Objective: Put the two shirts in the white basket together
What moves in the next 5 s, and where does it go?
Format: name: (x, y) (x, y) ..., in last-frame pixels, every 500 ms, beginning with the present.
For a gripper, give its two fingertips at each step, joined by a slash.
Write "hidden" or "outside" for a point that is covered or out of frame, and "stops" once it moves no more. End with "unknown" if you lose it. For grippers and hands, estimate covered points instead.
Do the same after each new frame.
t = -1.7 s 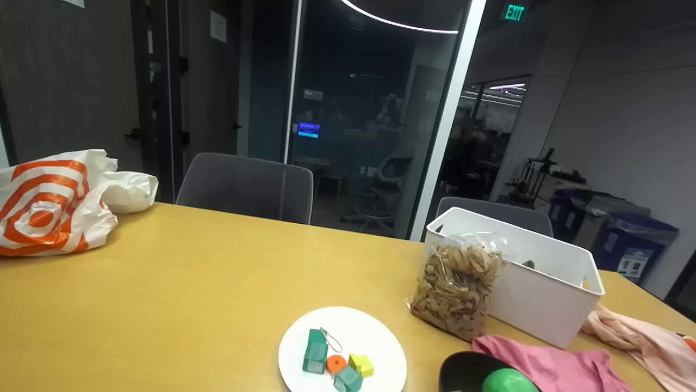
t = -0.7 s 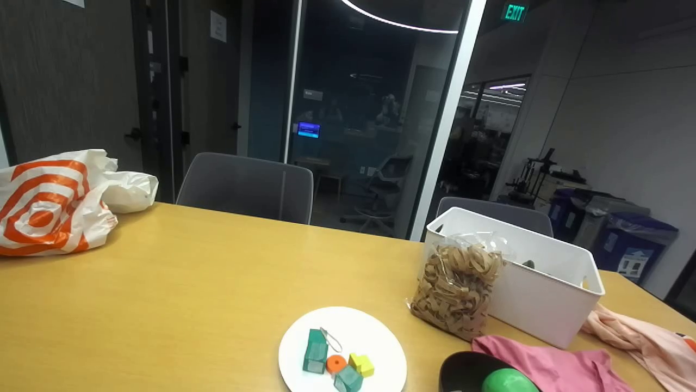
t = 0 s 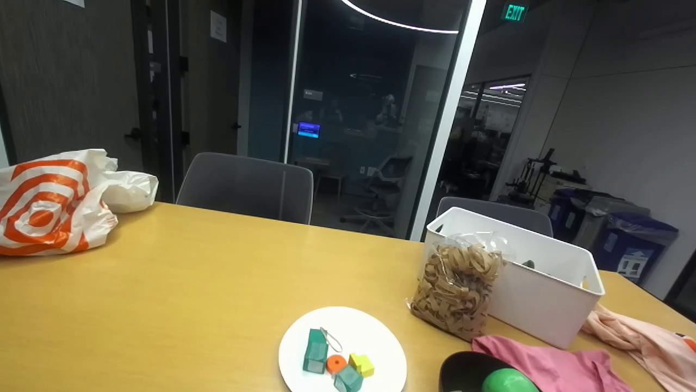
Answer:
pink shirt: (557, 376) (557, 376) (557, 376) (561, 377) (574, 378) (597, 376) (612, 372) (602, 372) (606, 375) (606, 368) (625, 363)
gripper: outside outside/(662, 382) outside outside outside outside (661, 377)/(653, 375) (636, 374)/(628, 372) (628, 386)/(623, 385) (615, 369)/(610, 368) (661, 356)/(654, 355)

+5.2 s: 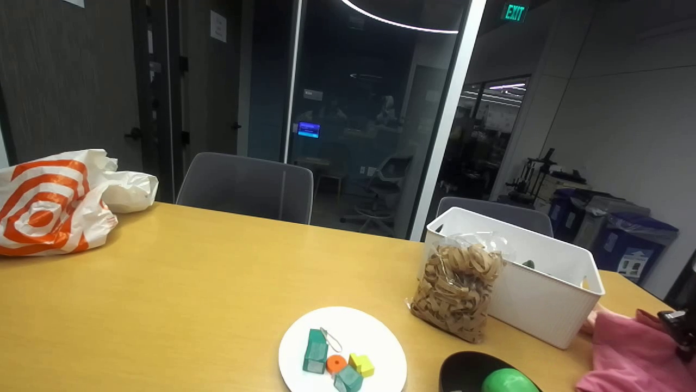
pink shirt: (642, 362) (645, 382) (620, 380) (610, 380) (601, 380) (596, 380) (591, 376) (606, 370) (652, 346) (674, 323) (673, 343)
gripper: (690, 358)/(681, 358) outside outside outside outside outside outside outside (663, 370)/(651, 365) (693, 330)/(680, 324) (686, 349)/(673, 343)

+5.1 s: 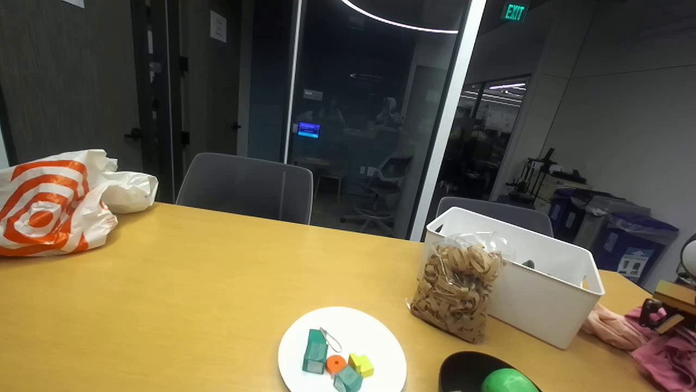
pink shirt: (671, 351) (668, 357) (666, 353) (663, 351) (663, 351) (664, 351) (671, 351) (685, 350) (687, 347) (669, 336) (641, 331)
peach shirt: (652, 346) (652, 346) (652, 346) (652, 346) (652, 346) (652, 346) (653, 350) (659, 361) (666, 366) (661, 358) (654, 351)
gripper: (679, 356)/(666, 350) (663, 368)/(646, 360) outside/(657, 328) outside/(689, 342) outside outside outside outside outside outside (664, 312)/(660, 309)

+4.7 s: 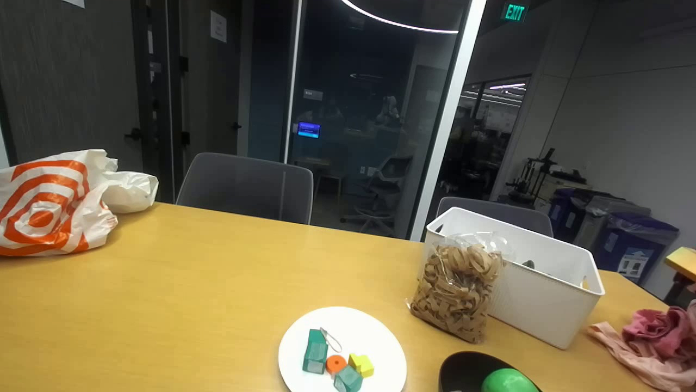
pink shirt: (657, 331) (627, 331) (620, 329) (614, 327) (611, 326) (611, 326) (611, 326) (611, 327) (611, 327) (612, 323) (616, 320)
peach shirt: (658, 355) (651, 348) (647, 345) (644, 342) (643, 341) (642, 343) (641, 346) (640, 348) (640, 348) (648, 343) (664, 325)
gripper: outside (629, 316)/(626, 313) (607, 333)/(604, 331) (638, 337)/(608, 315) (684, 330)/(634, 295) (663, 333)/(615, 305) (661, 354)/(613, 328) (650, 355)/(614, 335) (642, 351)/(625, 341) (654, 345)/(654, 345) (690, 314)/(689, 313)

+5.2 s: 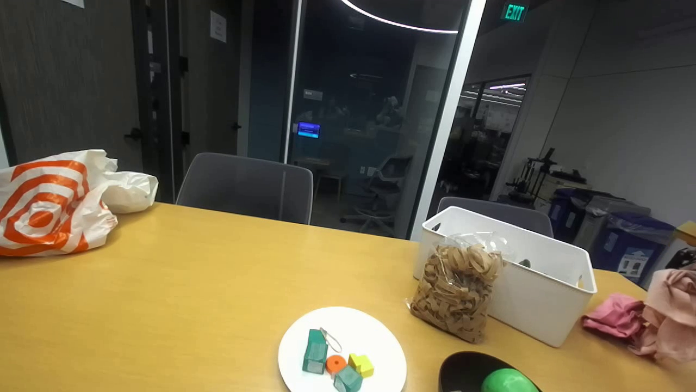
peach shirt: (671, 316) (678, 288) (661, 305) (642, 325) (642, 329) (644, 330) (641, 333) (636, 336) (631, 336) stops
gripper: outside outside (677, 287)/(677, 286) (647, 311)/(647, 311) (656, 318)/(634, 306) (687, 327)/(636, 306) (669, 332)/(619, 311) (658, 339)/(610, 320) (646, 344)/(600, 323) (636, 341)/(605, 325) (629, 334)/(613, 326)

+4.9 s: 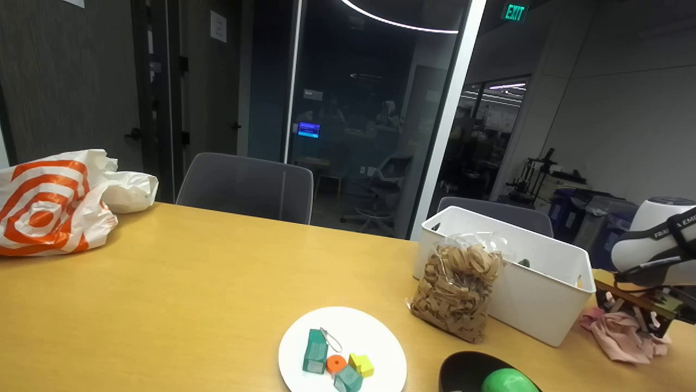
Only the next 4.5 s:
pink shirt: (611, 323) (621, 320) (633, 298) (640, 260) (604, 228) (555, 216) (523, 241) hidden hidden hidden
peach shirt: (630, 331) (640, 327) (651, 304) (659, 267) (623, 231) (574, 215) (545, 242) (532, 271) stops
gripper: (629, 335)/(611, 326) (639, 326)/(627, 319) (654, 303)/(642, 296) (668, 260)/(656, 254) (643, 219)/(630, 213) (573, 214)/(563, 208) (548, 239)/(532, 231) (571, 249)/(534, 228) (601, 275)/(552, 255) outside/(621, 301)

